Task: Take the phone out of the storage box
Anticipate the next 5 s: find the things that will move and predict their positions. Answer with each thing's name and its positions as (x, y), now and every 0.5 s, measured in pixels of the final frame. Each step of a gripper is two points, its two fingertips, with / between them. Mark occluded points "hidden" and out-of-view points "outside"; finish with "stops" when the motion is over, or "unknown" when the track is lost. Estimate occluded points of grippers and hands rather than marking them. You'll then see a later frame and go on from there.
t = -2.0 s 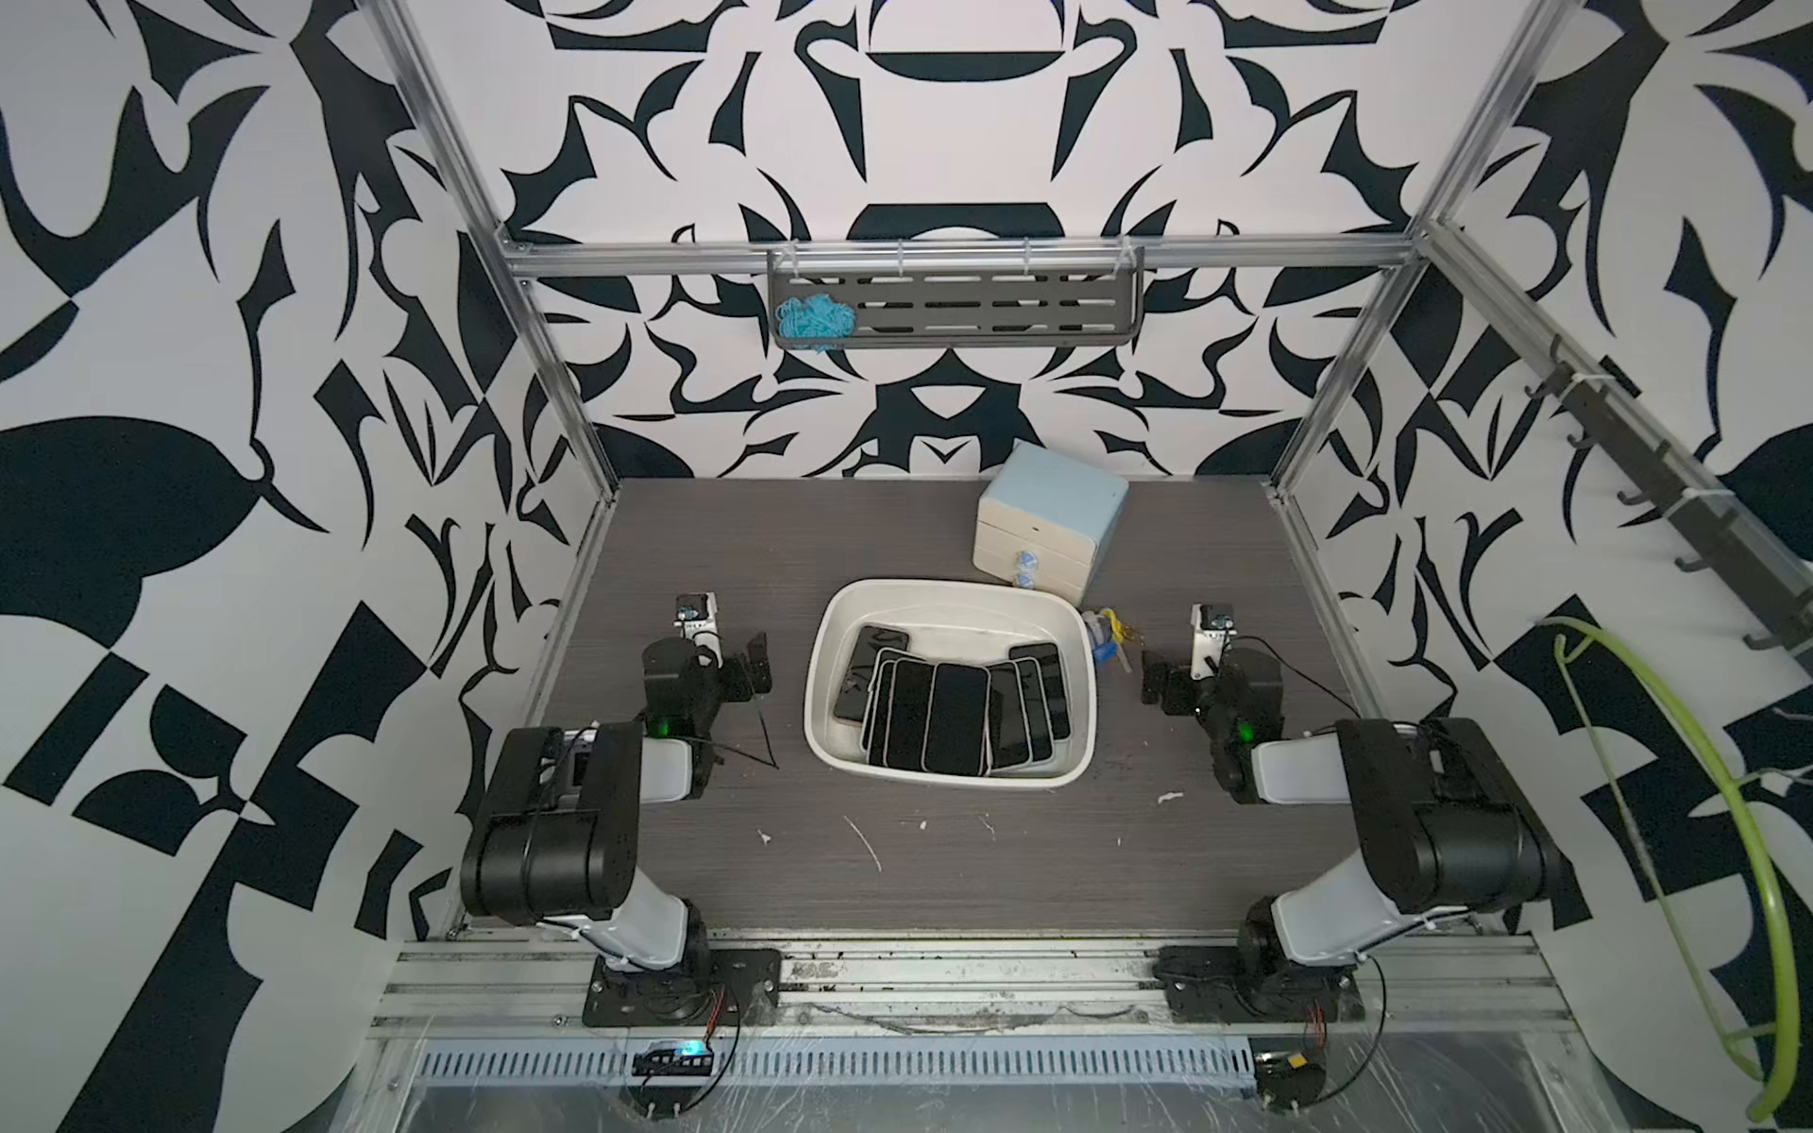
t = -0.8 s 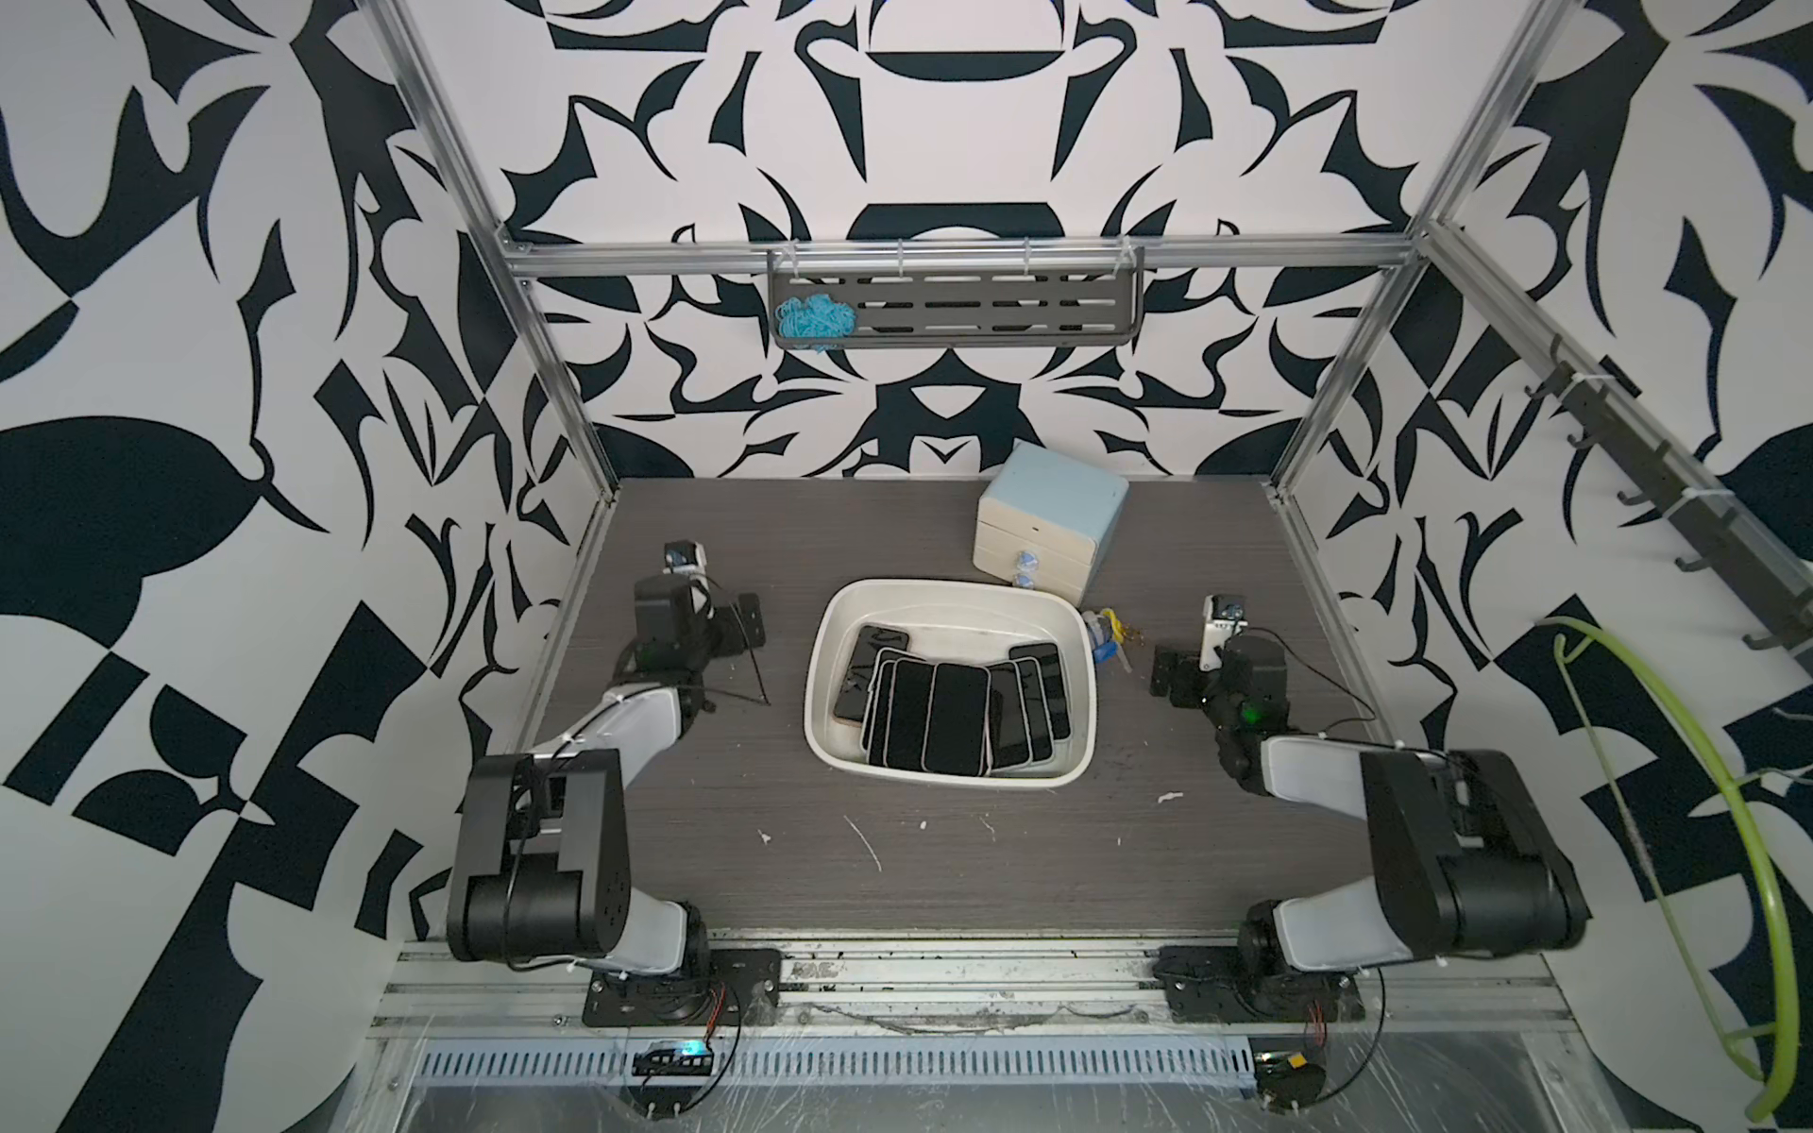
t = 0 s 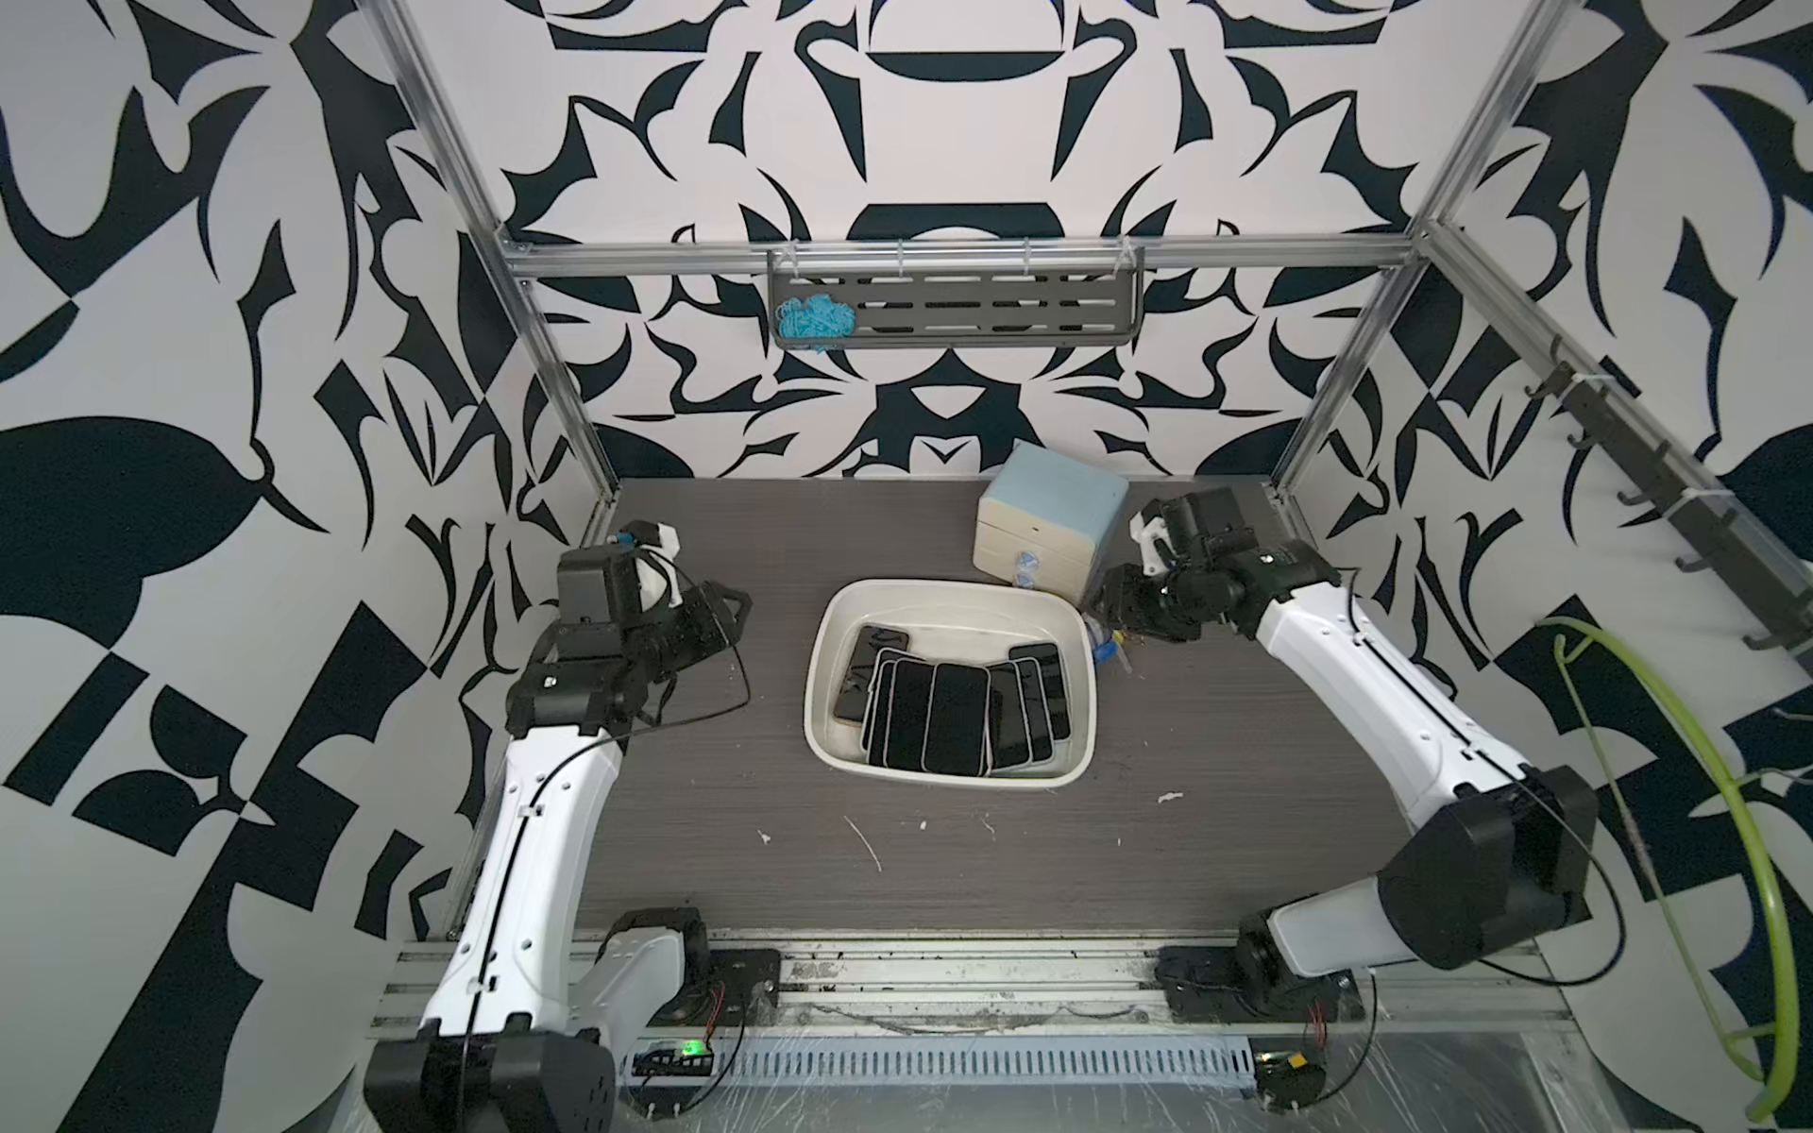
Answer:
black phone with pink edge: (957, 717) (957, 717) (957, 717) (957, 717) (957, 717) (951, 717) (946, 717) (946, 717) (943, 717) (957, 711) (983, 666)
robot's left gripper: (725, 609)/(745, 599) (746, 711)/(797, 681) (769, 719)/(829, 691) (770, 725)/(830, 697) (773, 729)/(833, 700) (772, 726)/(832, 697) (771, 728)/(831, 700) (769, 738)/(830, 710) (768, 738)/(829, 710) (767, 742)/(826, 711) (783, 733)/(839, 708)
robot's right gripper: (1091, 611)/(1124, 619) (985, 708)/(1051, 712) (941, 685)/(1002, 684) (940, 690)/(987, 691) (948, 686)/(988, 690) (945, 681)/(976, 687) (926, 714)/(978, 705) (915, 719)/(975, 703) (917, 722)/(968, 707) (933, 708)/(984, 692) (958, 657)/(1012, 651)

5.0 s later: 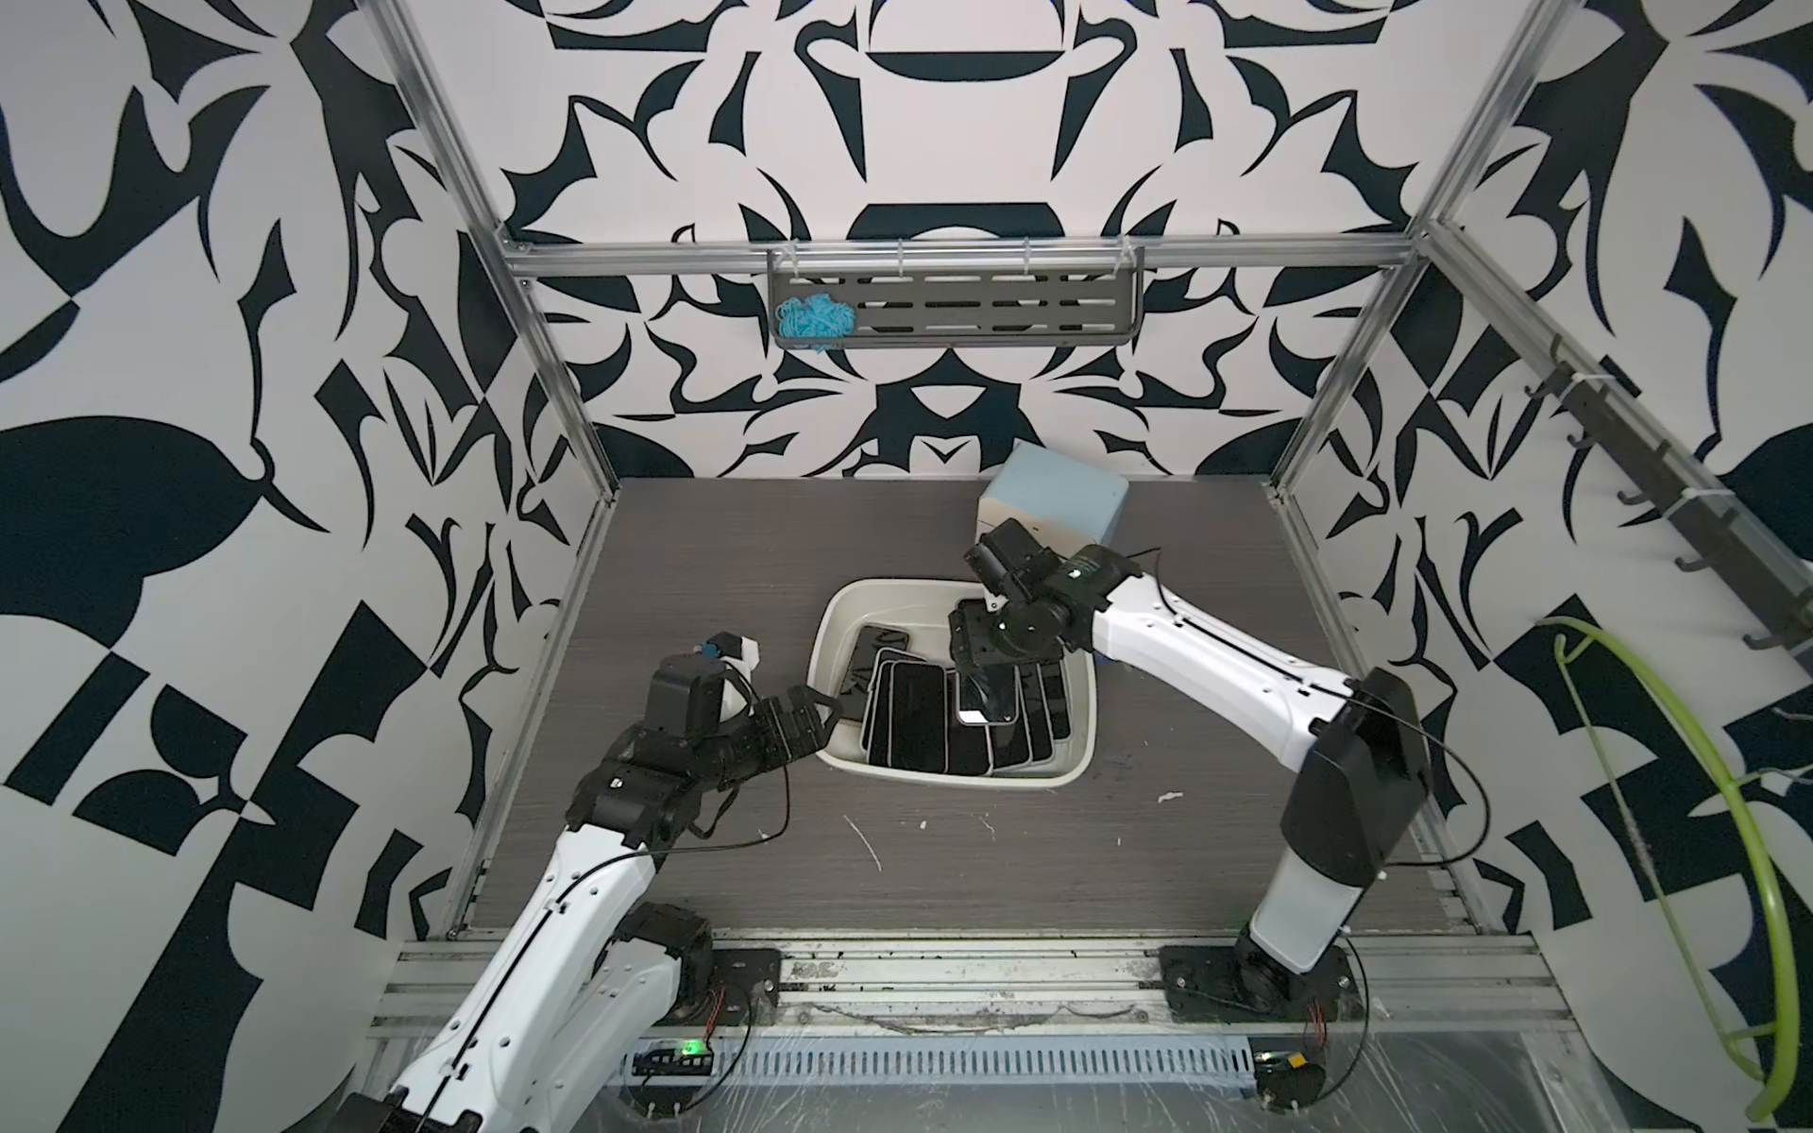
white storage box: (949, 683) (949, 683) (949, 683) (949, 683) (949, 683) (949, 683) (953, 670) (966, 632) stops
black phone with pink edge: (983, 666) (1108, 753) (1145, 804) (1130, 824) stops
black phone with pink edge: (915, 714) (915, 714) (915, 714) (915, 714) (915, 714) (915, 714) (920, 701) (935, 663) stops
black phone with pale edge: (901, 711) (901, 711) (901, 711) (901, 711) (901, 711) (901, 711) (904, 698) (915, 660) stops
black phone with pale edge: (960, 719) (960, 719) (960, 719) (960, 719) (960, 719) (960, 719) (963, 706) (972, 666) stops
robot's left gripper: (783, 733)/(839, 708) (790, 730)/(847, 707) (788, 715)/(847, 692) (787, 720)/(846, 695) (782, 723)/(843, 697) (786, 715)/(836, 696) (821, 704)/(827, 702) (834, 665)/(855, 659) (805, 652)/(857, 634) (776, 689)/(833, 666) (771, 690)/(831, 671)
robot's right gripper: (959, 656)/(1014, 651) (1122, 710)/(1183, 718) (1116, 784)/(1174, 794) (1101, 806)/(1159, 819) (1095, 758)/(1166, 775) (1066, 714)/(1115, 725) (1080, 701)/(1085, 702) (1077, 654)/(1095, 657) (978, 625)/(1041, 625) (917, 660)/(978, 657) (908, 663)/(966, 659)

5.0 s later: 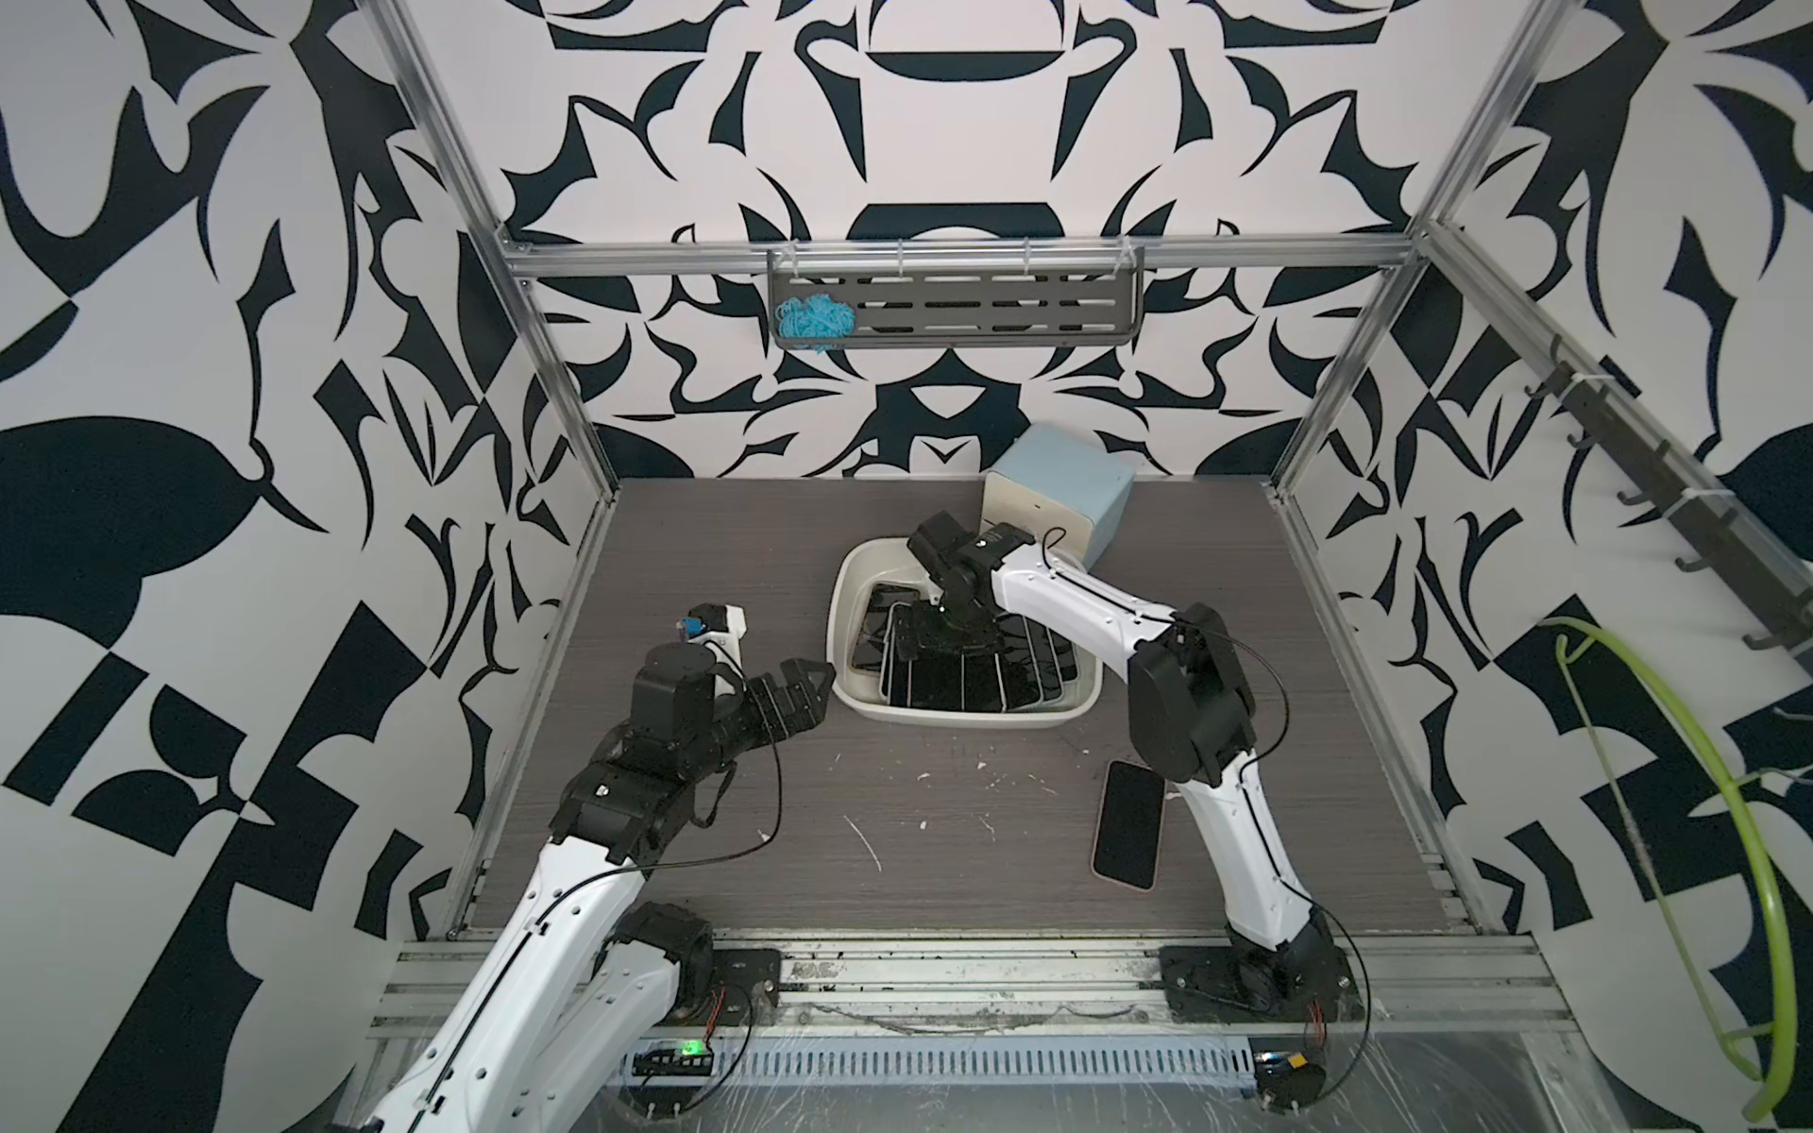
black phone with pink edge: (935, 663) (942, 662) (949, 660) (962, 634) (1014, 722) (1038, 803) (1040, 820) stops
robot's left gripper: (770, 690)/(830, 670) (755, 696)/(817, 675) (771, 705)/(830, 689) (797, 688)/(851, 680) (820, 699)/(873, 694) (813, 714)/(867, 708) (807, 720)/(862, 712) (810, 715)/(867, 708) (810, 704)/(868, 700) stops
robot's right gripper: (907, 663)/(966, 659) (920, 666)/(970, 660) (925, 659)/(976, 653) (933, 615)/(987, 611) (990, 690)/(1048, 685) (1013, 799)/(1071, 794) (1008, 808)/(1075, 801) (1090, 783)/(1166, 796) (1094, 800)/(1164, 825) (1073, 791)/(1139, 819) (1070, 787)/(1136, 814)

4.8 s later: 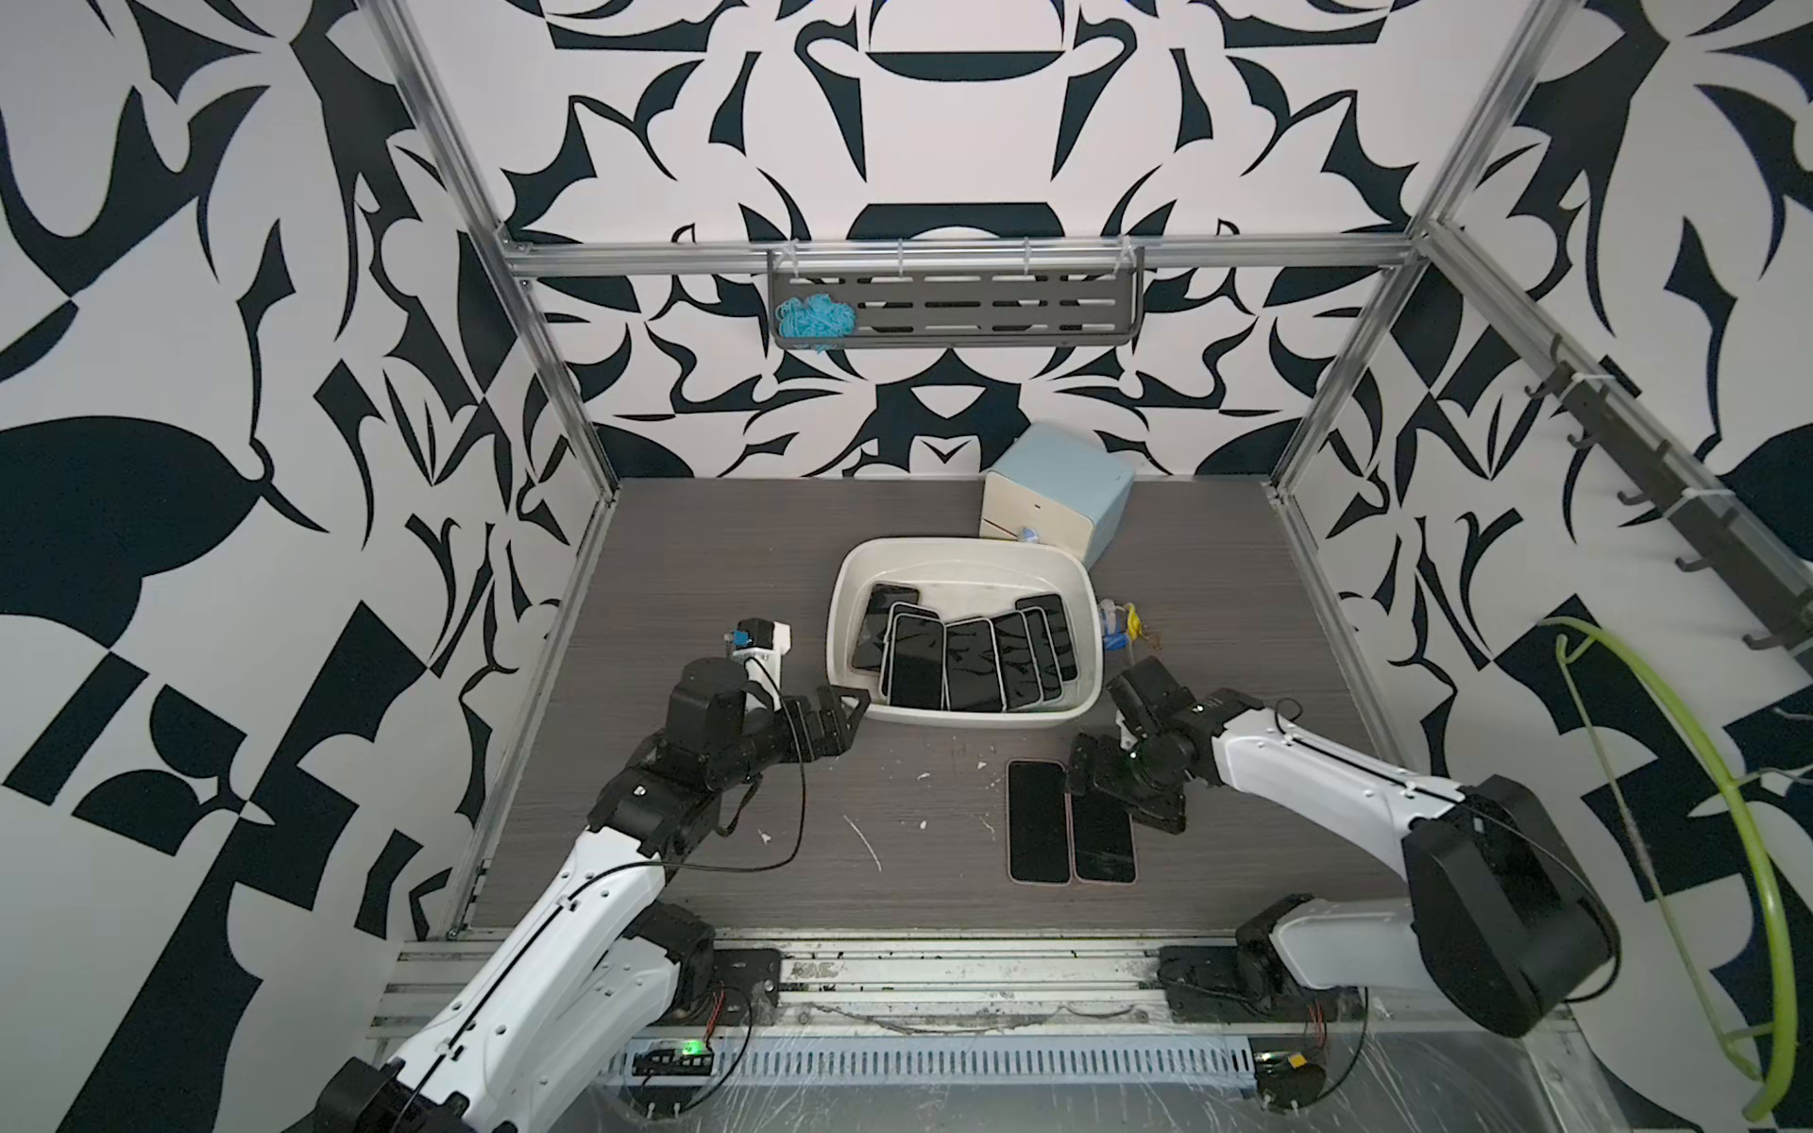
black phone with pale edge: (915, 660) (915, 660) (915, 660) (915, 660) (915, 660) (915, 659) (922, 646) (942, 637) stops
robot's left gripper: (809, 701)/(867, 696) (813, 689)/(870, 672) (798, 690)/(857, 673) (779, 704)/(839, 691) (772, 705)/(835, 696) (766, 706)/(830, 697) (763, 708)/(828, 700) (766, 708)/(829, 696) (800, 704)/(856, 690) (785, 709)/(843, 696) (780, 716)/(842, 704)
robot's right gripper: (1064, 789)/(1128, 818) (1066, 706)/(1134, 730) (936, 675)/(999, 684) (890, 671)/(951, 675) (893, 674)/(945, 673) (890, 667)/(946, 664) (892, 659)/(941, 654) (926, 632)/(973, 629) (925, 619)/(980, 625) (920, 620)/(981, 613) (927, 614)/(983, 610)

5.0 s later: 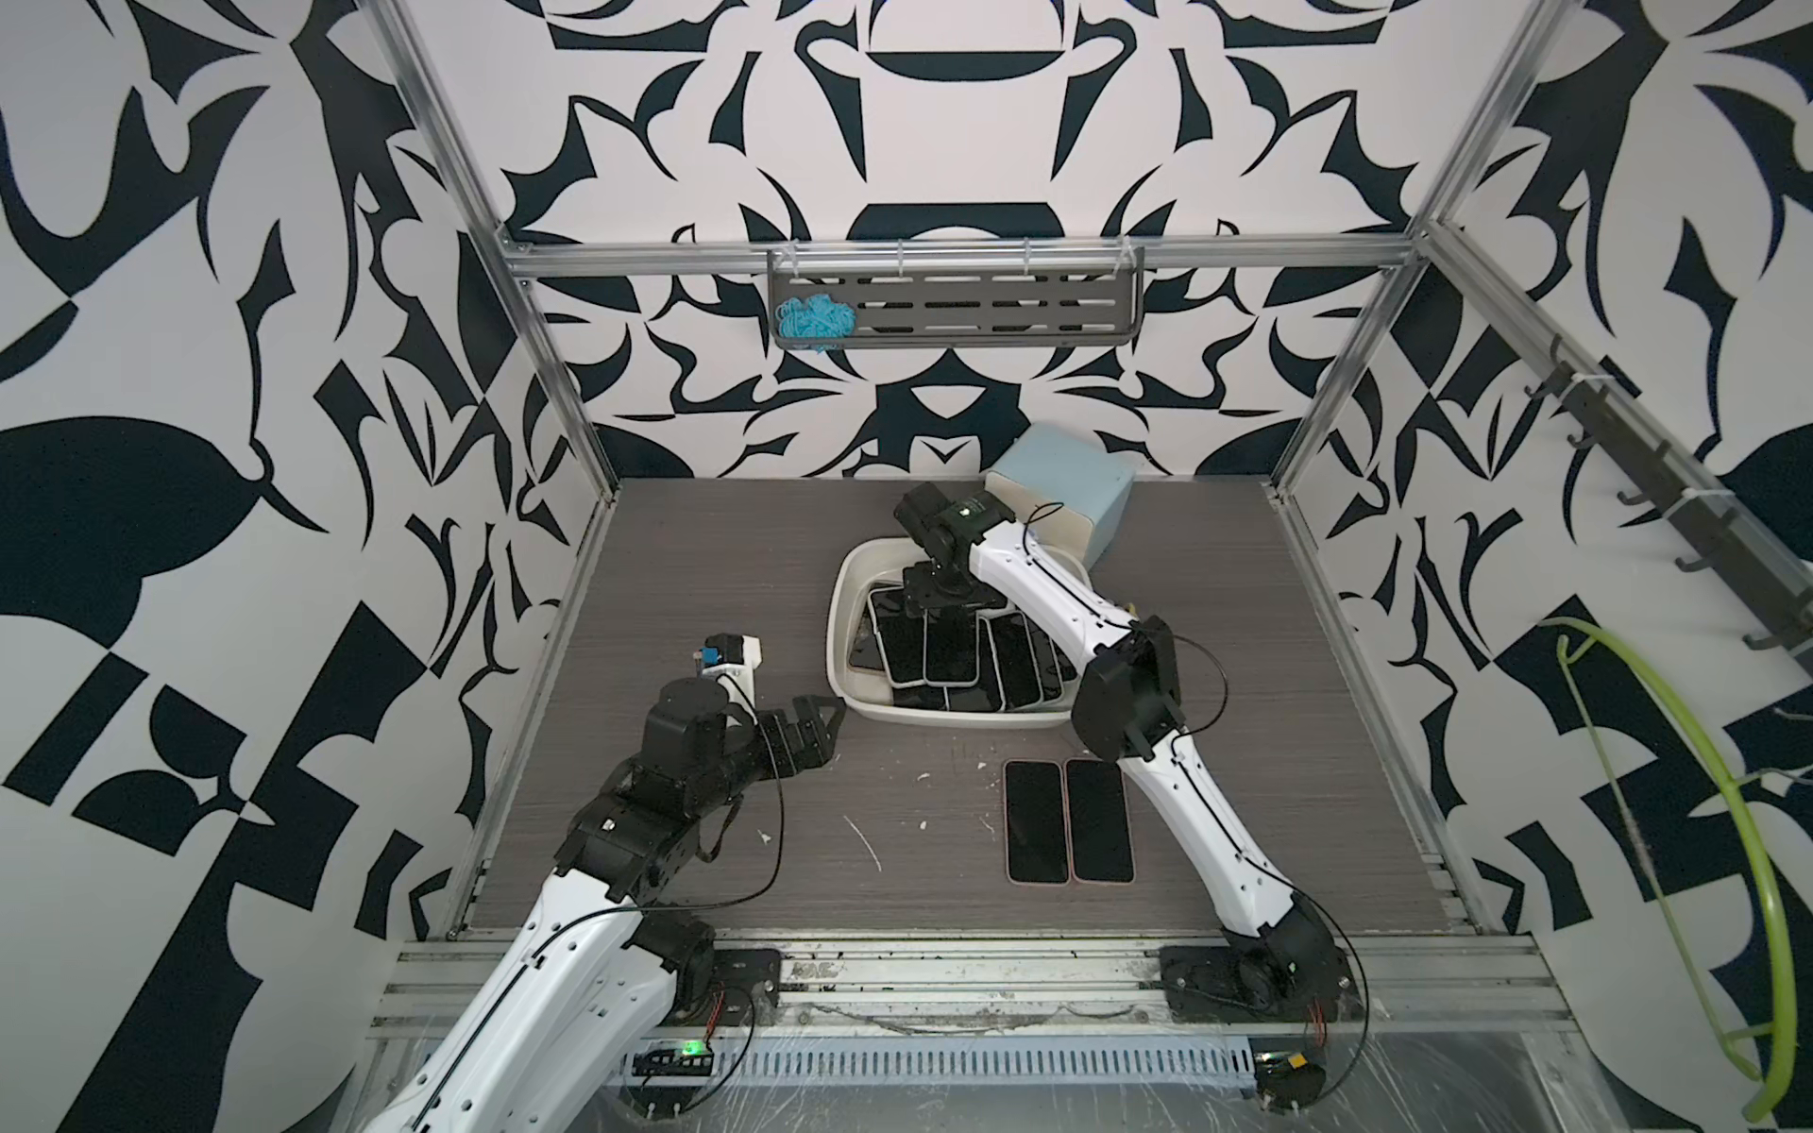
black phone with pale edge: (952, 634) (941, 638) (931, 642) (921, 646) stops
robot's right gripper: (927, 615)/(984, 610) (925, 615)/(973, 611) (901, 619)/(948, 614) (882, 644)/(936, 634) (889, 661)/(947, 651) (887, 694)/(945, 679) (894, 680)/(938, 669) (910, 655)/(949, 647) (899, 645)/(953, 640) (885, 636)/(941, 636) (885, 639)/(941, 636)

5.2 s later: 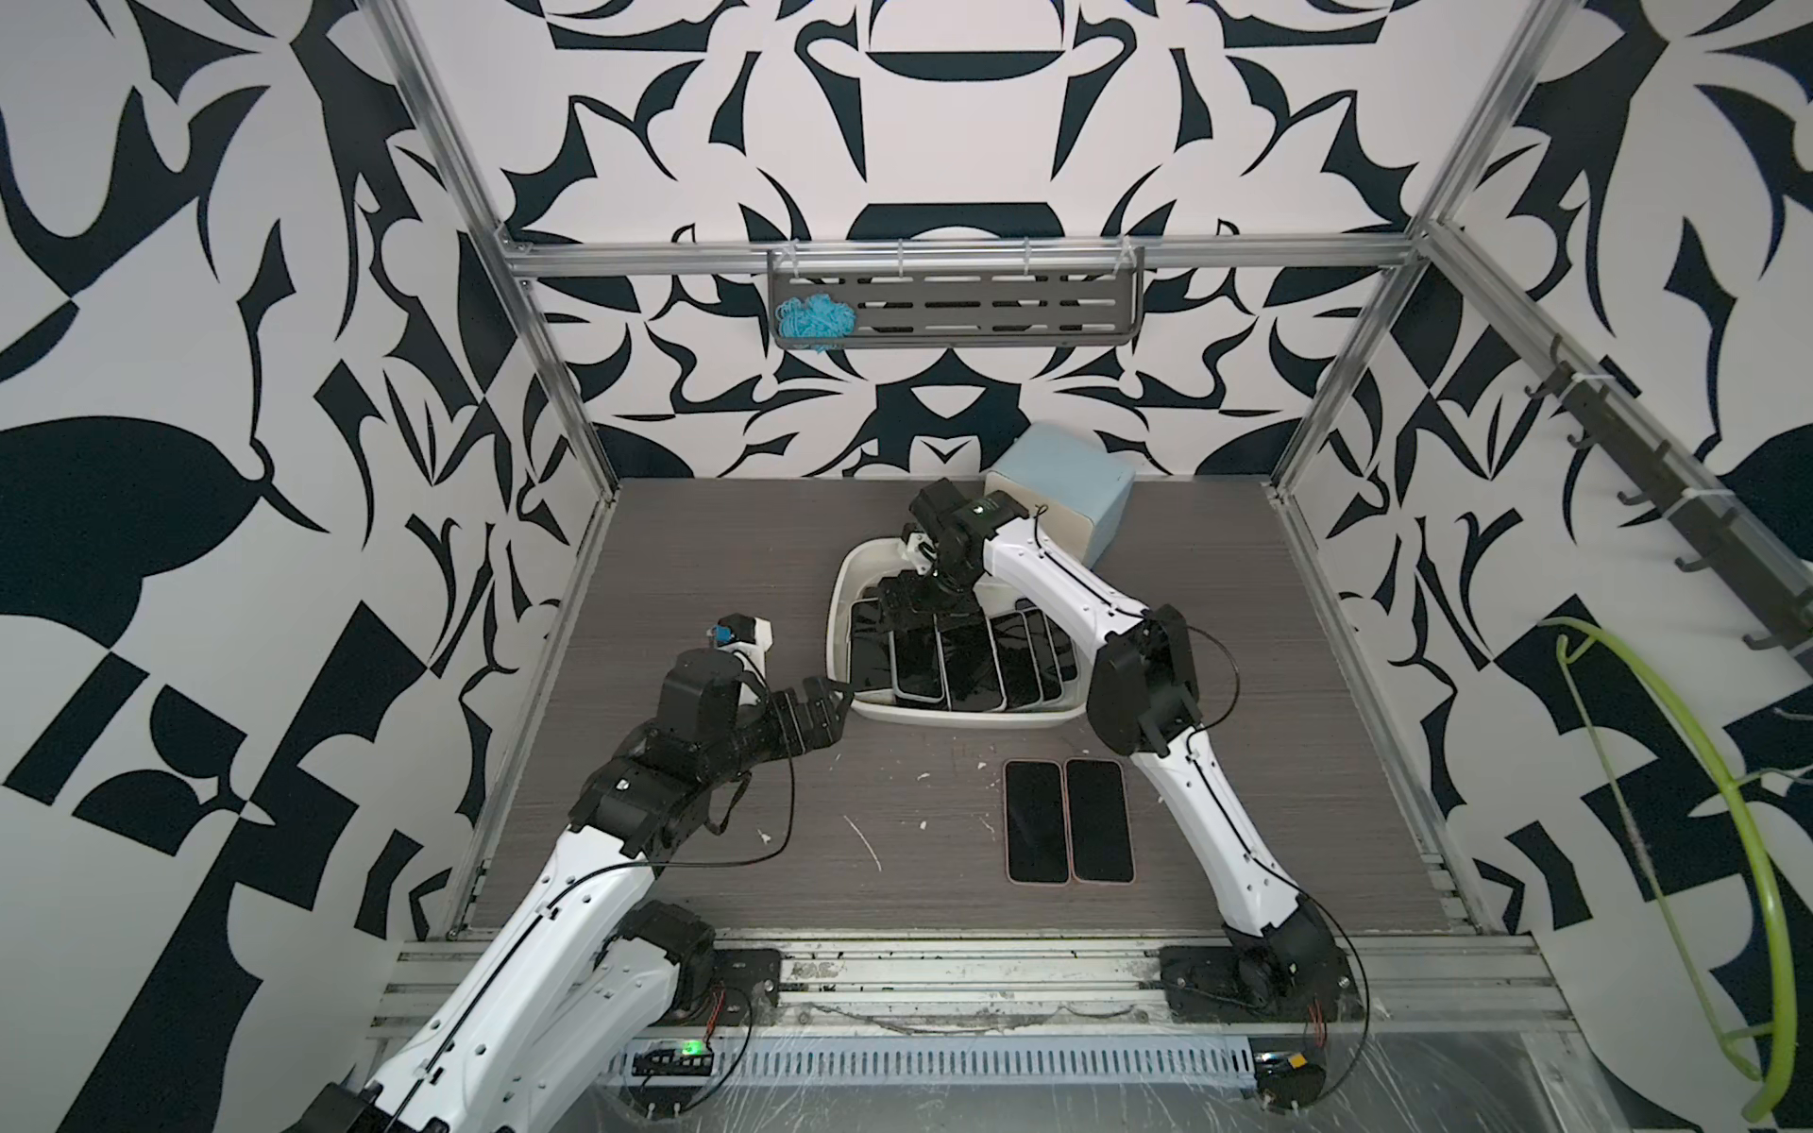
black phone with pale edge: (918, 651) (915, 649) (915, 649) (920, 655) (916, 662) (919, 673) (922, 684) stops
robot's right gripper: (887, 635)/(941, 634) (886, 624)/(938, 621) (881, 630)/(932, 623) (862, 649)/(911, 631) (866, 652)/(916, 634) (880, 658)/(937, 651) (886, 679)/(949, 672) (886, 685)/(949, 680) (888, 685)/(950, 680) (884, 685)/(938, 679) (884, 682)/(931, 676)

